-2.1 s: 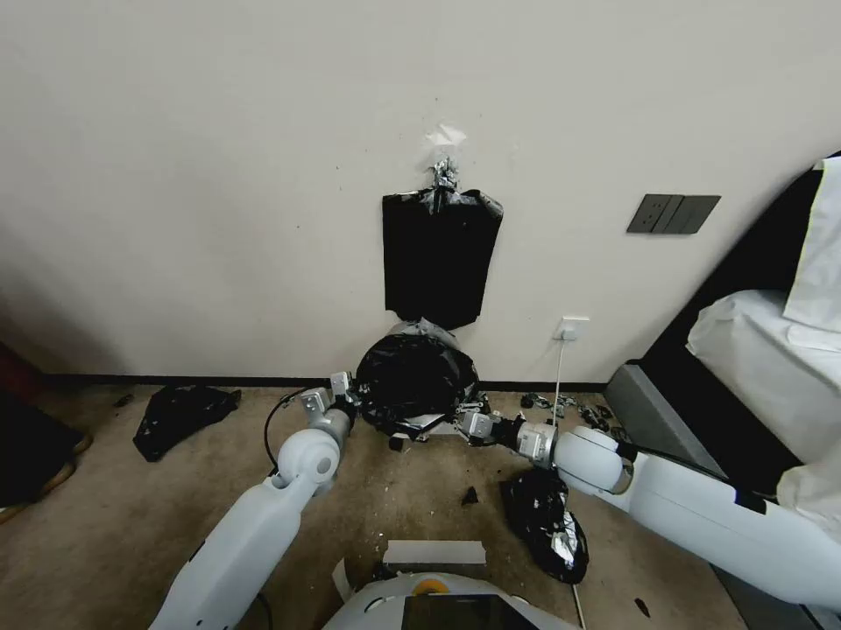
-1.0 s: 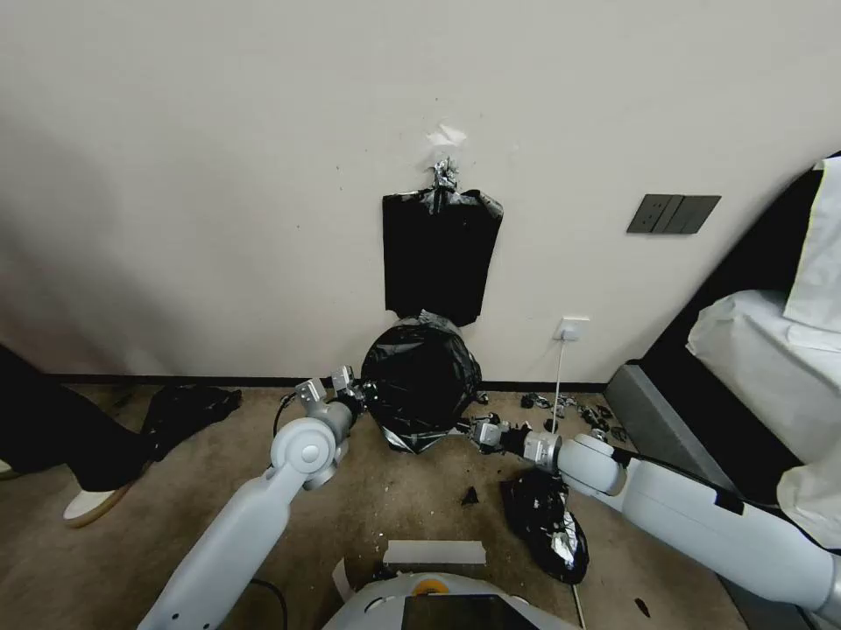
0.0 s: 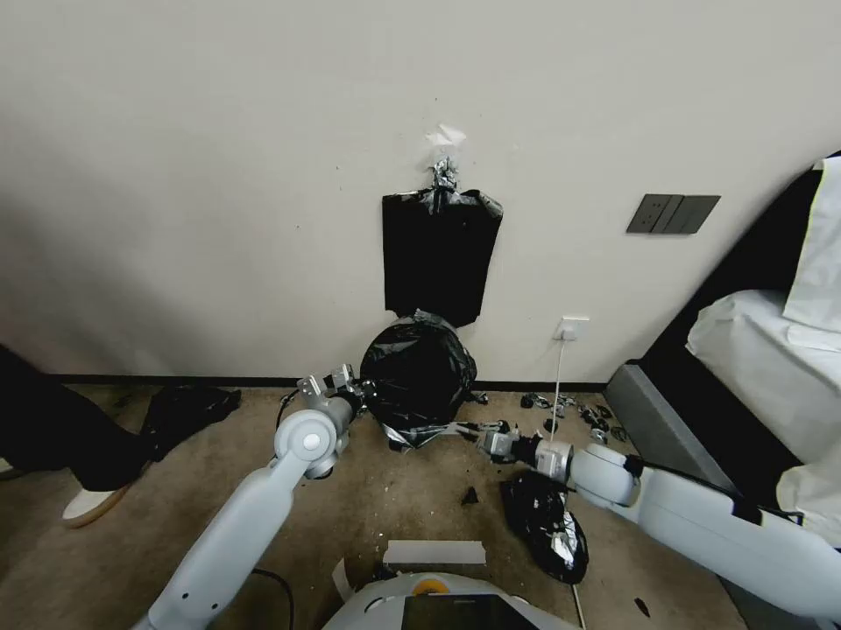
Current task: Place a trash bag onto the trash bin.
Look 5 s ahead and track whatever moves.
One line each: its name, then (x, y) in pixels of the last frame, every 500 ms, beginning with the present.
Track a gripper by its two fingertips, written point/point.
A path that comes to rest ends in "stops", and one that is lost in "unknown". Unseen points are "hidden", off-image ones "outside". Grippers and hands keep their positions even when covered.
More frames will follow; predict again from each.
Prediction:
black trash bag: (418, 378) (418, 376) (421, 374) (428, 373) (428, 375) (417, 378) (403, 384) (403, 396) (413, 406) (417, 408) (419, 409)
round trash bin: (417, 383) (417, 382) (420, 380) (426, 379) (426, 381) (417, 384) (403, 390) (404, 401) (412, 412) stops
robot's left gripper: (377, 379)/(377, 379) (375, 378)/(376, 378) (381, 378)/(381, 378) (388, 377)/(388, 377) (390, 383)/(390, 383) (378, 386)/(378, 386) (360, 386)/(361, 386) (363, 392)/(363, 392) (375, 396)/(375, 396) stops
robot's right gripper: (456, 425)/(455, 431) (430, 423)/(424, 457) (426, 420)/(418, 465) (431, 421)/(423, 459) (438, 424)/(431, 457) (437, 431)/(427, 468) (449, 432)/(442, 456) (442, 421)/(440, 424) (415, 407)/(414, 409) (410, 406)/(410, 406) (418, 401)/(418, 401)

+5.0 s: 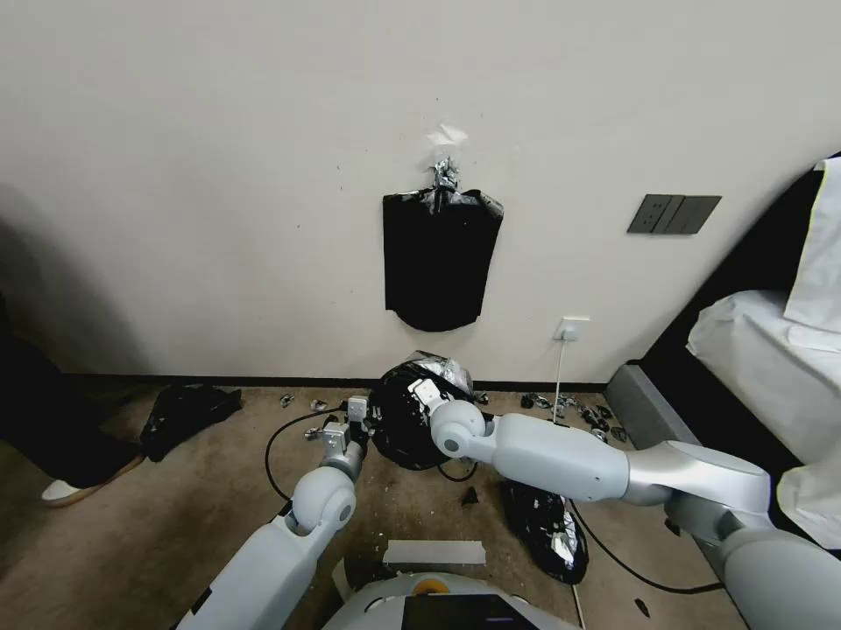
black trash bag: (419, 409) (422, 409) (424, 409) (424, 410) (424, 411) (423, 412) (417, 413) (414, 417) (415, 425) (415, 433) (415, 438)
round trash bin: (418, 415) (420, 415) (423, 416) (423, 416) (423, 417) (422, 418) (417, 418) (414, 422) (415, 429) (415, 437) (415, 441)
robot's left gripper: (379, 395)/(379, 395) (381, 396)/(381, 396) (382, 396)/(382, 396) (383, 398)/(383, 398) (384, 399)/(384, 399) (383, 398)/(383, 398) (378, 400)/(378, 400) (372, 431)/(372, 431) (369, 447)/(369, 446) (368, 444)/(372, 442) (362, 434)/(384, 425)
robot's right gripper: (418, 401)/(418, 401) (425, 399)/(424, 399) (424, 402)/(423, 402) (429, 403)/(427, 404) (428, 404)/(426, 405) (421, 405)/(420, 406) (419, 403)/(417, 404) (455, 354)/(449, 360) (468, 350)/(442, 373) (474, 348)/(439, 380) (477, 347)/(442, 378)

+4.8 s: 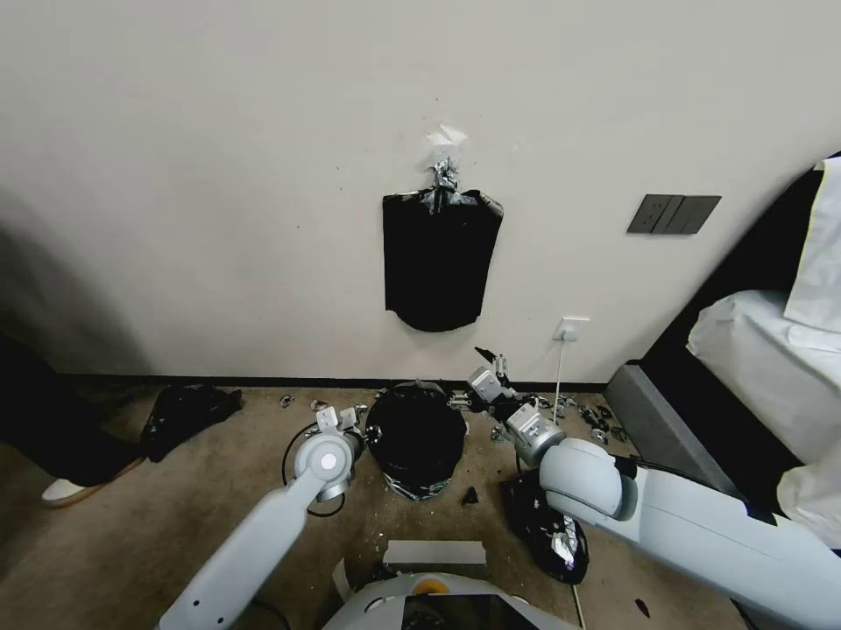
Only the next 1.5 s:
robot's left gripper: (364, 437)/(379, 431) (342, 396)/(377, 389) (256, 364)/(307, 359) (259, 391)/(311, 391)
robot's right gripper: (475, 349)/(440, 380) (495, 338)/(454, 362) (548, 350)/(500, 357) (554, 380)/(508, 387)

